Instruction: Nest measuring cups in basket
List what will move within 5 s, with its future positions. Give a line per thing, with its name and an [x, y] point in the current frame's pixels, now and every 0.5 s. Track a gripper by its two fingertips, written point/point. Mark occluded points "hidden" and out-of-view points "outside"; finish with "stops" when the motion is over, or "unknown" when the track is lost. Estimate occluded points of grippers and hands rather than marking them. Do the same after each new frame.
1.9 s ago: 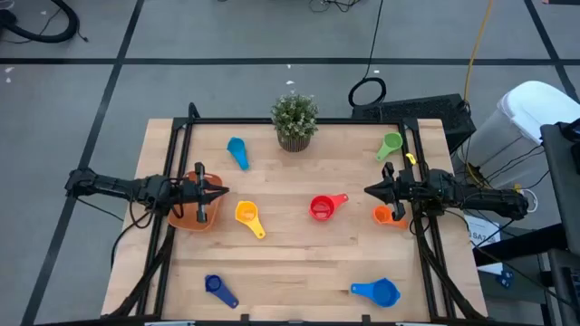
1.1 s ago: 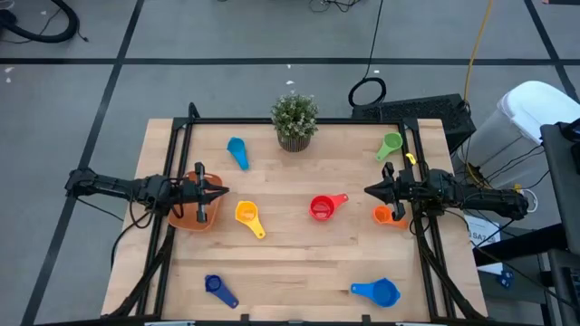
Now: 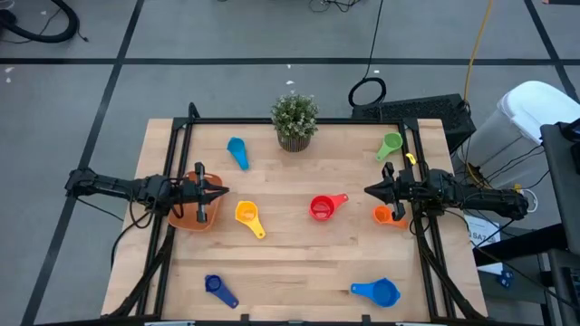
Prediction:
robot's left gripper: [230, 190]/[230, 192] [230, 190]/[230, 192] [229, 188]/[229, 190] [226, 185]/[225, 186] [225, 178]/[224, 179] [219, 169]/[219, 170] [235, 176]/[235, 178] [243, 178]/[245, 195] [241, 172]/[244, 190] [240, 174]/[243, 191] [252, 186]/[252, 204]
robot's right gripper: [364, 192]/[364, 192] [364, 192]/[364, 192] [364, 192]/[364, 192] [364, 192]/[364, 192] [365, 191]/[365, 191] [377, 182]/[377, 182] [379, 181]/[379, 181] [377, 178]/[375, 168] [349, 174]/[350, 161] [337, 177]/[338, 164] [344, 183]/[345, 172]

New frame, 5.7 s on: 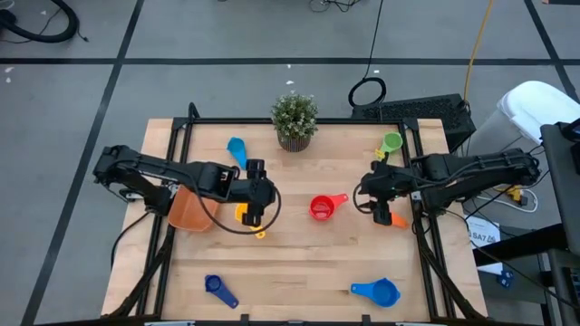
robot's left gripper: [273, 184]/[271, 202] [295, 188]/[291, 206] [309, 201]/[303, 218] [322, 213]/[315, 226] [285, 200]/[281, 207] [258, 195]/[254, 202] [246, 173]/[244, 181] [240, 154]/[239, 162] [236, 134]/[237, 140] [236, 144]/[235, 150] [232, 149]/[231, 156]
robot's right gripper: [359, 206]/[359, 195] [367, 204]/[368, 193] [377, 202]/[380, 192] [384, 202]/[387, 193] [385, 205]/[388, 195] [383, 206]/[386, 196] [387, 209]/[390, 199] [384, 214]/[386, 205] stops

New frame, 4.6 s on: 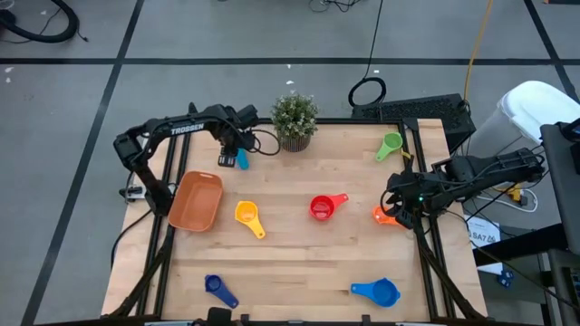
teal measuring cup: [237, 152] [238, 152] [239, 152] [241, 152] [248, 159] [257, 166] [269, 176] [277, 189] [281, 201] [293, 214] [312, 217]
robot's left gripper: [234, 145]/[232, 152] [234, 149]/[232, 156] [232, 151]/[230, 157] [232, 153]/[232, 154] [237, 162]/[237, 162] [249, 164]/[249, 165] [258, 185]/[258, 185] [269, 188]/[269, 188] [272, 204]/[271, 205] [281, 216]/[281, 216] [301, 223]/[301, 223]
robot's right gripper: [385, 214]/[387, 205] [385, 214]/[387, 205] [383, 215]/[385, 205] [383, 214]/[385, 205] [383, 213]/[385, 204] [382, 211]/[384, 202] [378, 194]/[382, 185] [386, 146]/[395, 137] [387, 137]/[396, 128] [383, 140]/[392, 130] [376, 153]/[383, 143]

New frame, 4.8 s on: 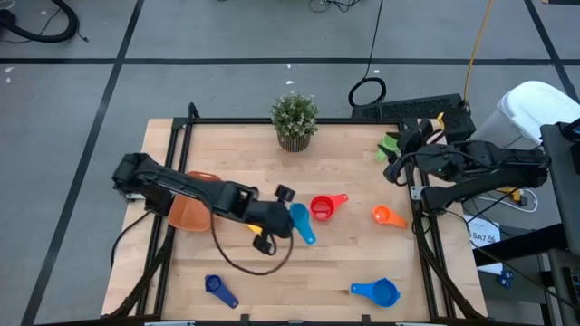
teal measuring cup: [302, 222] [333, 208] [342, 203] [340, 206] [326, 218] [327, 204] [331, 168] [332, 161] [351, 210] [352, 229] [340, 245]
robot's left gripper: [293, 222]/[293, 223] [324, 212]/[324, 212] [332, 205]/[332, 205] [331, 207]/[331, 207] [317, 218]/[317, 218] [319, 203]/[319, 203] [323, 170]/[323, 171] [323, 166]/[323, 166] [342, 209]/[342, 210] [342, 230]/[342, 230] [333, 250]/[333, 250]
robot's right gripper: [378, 146]/[385, 136] [383, 161]/[389, 151] [388, 182]/[393, 172] [391, 199]/[395, 189] [394, 193]/[398, 184] [396, 193]/[401, 184] [397, 193]/[403, 184] [397, 193]/[402, 184] [401, 188]/[407, 180] [397, 198]/[403, 190] [387, 198]/[392, 189]

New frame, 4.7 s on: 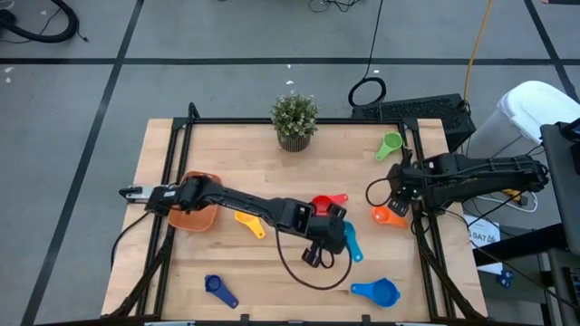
teal measuring cup: [349, 239] [333, 250] [322, 257] stops
robot's left gripper: [339, 241]/[339, 241] [322, 255]/[321, 255] [316, 259]/[314, 263] [309, 240]/[305, 250] [278, 219]/[276, 226] [260, 206]/[260, 212] [256, 204]/[259, 209] [252, 208]/[256, 213] [249, 214]/[258, 220] [253, 209]/[262, 216] [249, 214]/[257, 219]

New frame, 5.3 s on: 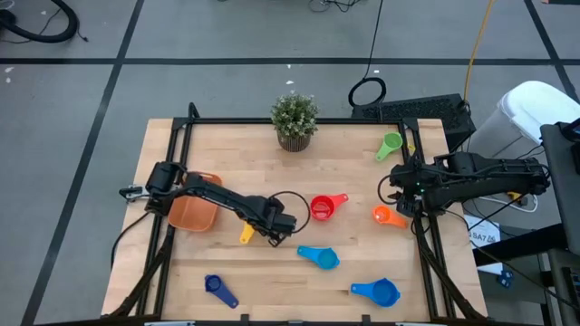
yellow measuring cup: [251, 224] [269, 232] [285, 232] [301, 229] [316, 227] [317, 231] [318, 235] [321, 239] [323, 240] [322, 235] [319, 222]
robot's left gripper: [263, 223]/[265, 225] [285, 234]/[285, 235] [310, 232]/[310, 233] [319, 228]/[319, 229] [328, 235]/[328, 235] [317, 247]/[317, 247] [323, 253]/[323, 253] [324, 255]/[324, 256] [325, 253]/[324, 254] [324, 245]/[323, 246] [323, 238]/[323, 238]
robot's right gripper: [388, 197]/[390, 186] [381, 196]/[383, 186] [373, 203]/[376, 194] [366, 208]/[368, 198] [362, 219]/[360, 208] [339, 236]/[334, 223] [334, 237]/[329, 224] [333, 238]/[331, 234] [330, 231]/[330, 231] [331, 229]/[331, 229] [337, 241]/[333, 234]

